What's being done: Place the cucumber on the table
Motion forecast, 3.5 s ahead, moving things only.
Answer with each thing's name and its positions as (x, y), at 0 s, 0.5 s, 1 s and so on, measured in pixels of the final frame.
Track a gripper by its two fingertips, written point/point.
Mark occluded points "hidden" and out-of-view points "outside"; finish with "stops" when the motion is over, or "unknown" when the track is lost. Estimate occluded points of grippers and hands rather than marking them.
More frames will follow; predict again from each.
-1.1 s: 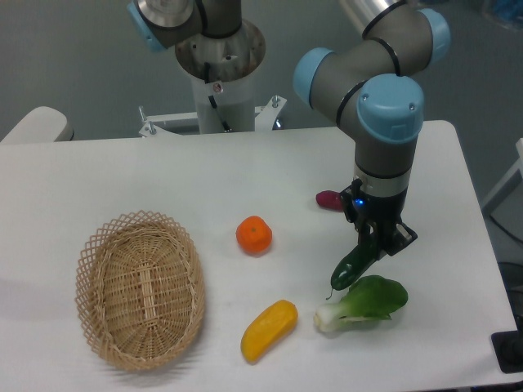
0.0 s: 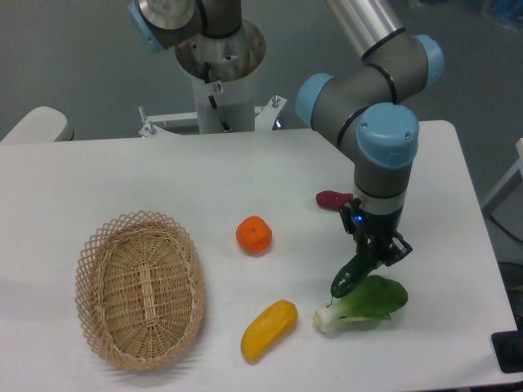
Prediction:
dark green cucumber: (360, 267) (362, 255) (346, 251) (341, 253) (341, 256) stops
gripper: (370, 261)/(367, 259) (367, 251)/(365, 248) (350, 249)/(348, 245) (345, 252)/(343, 248) (349, 258)/(342, 247) (379, 276)/(349, 243) (364, 293)/(326, 263) (329, 275)/(287, 248)

